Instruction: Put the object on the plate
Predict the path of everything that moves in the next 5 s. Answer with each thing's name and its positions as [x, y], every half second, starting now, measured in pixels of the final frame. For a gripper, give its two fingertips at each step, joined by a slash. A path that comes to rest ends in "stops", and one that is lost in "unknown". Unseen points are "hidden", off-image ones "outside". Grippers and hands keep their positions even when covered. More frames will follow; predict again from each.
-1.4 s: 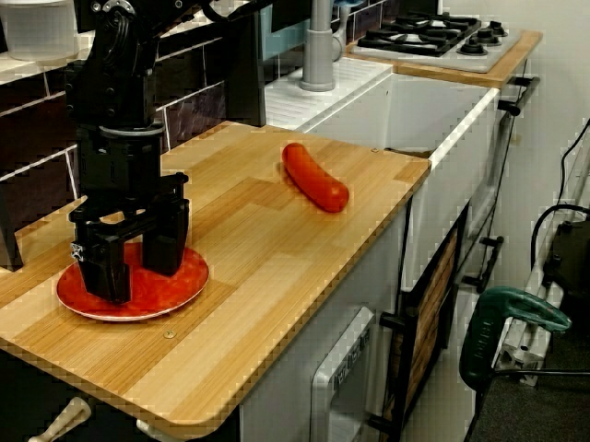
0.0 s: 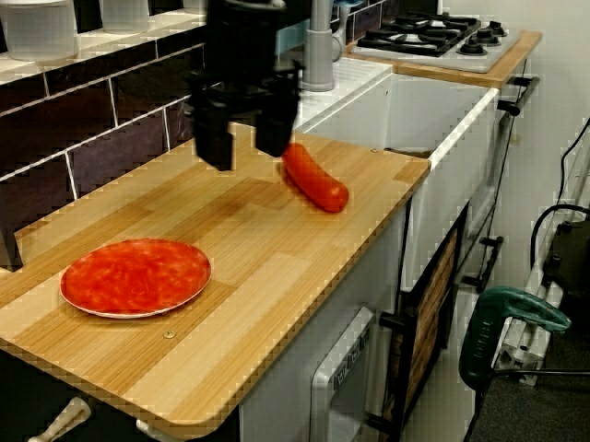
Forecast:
red toy sausage: [313, 179] [313, 179] [313, 179] [309, 180] [302, 181] [294, 181] [286, 173] [239, 176] [166, 186] [152, 218] [175, 263]
black robot gripper: [218, 167]/[270, 153] [249, 158]/[298, 147] [271, 155]/[319, 146] [273, 166]/[320, 157] [271, 181]/[315, 171] [268, 192]/[309, 180] [265, 186]/[301, 172] [217, 193]/[254, 176] [138, 208]/[180, 187] [124, 241]/[167, 217] [152, 285]/[194, 260]

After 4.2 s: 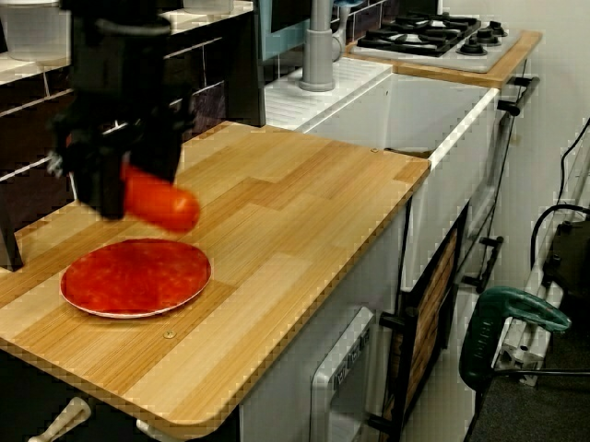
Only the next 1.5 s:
red toy sausage: [137, 191] [161, 236] [174, 267] [170, 276]
black robot gripper: [107, 215]/[150, 192] [135, 259]/[177, 234] [150, 286]/[195, 260] [146, 287]/[198, 261]

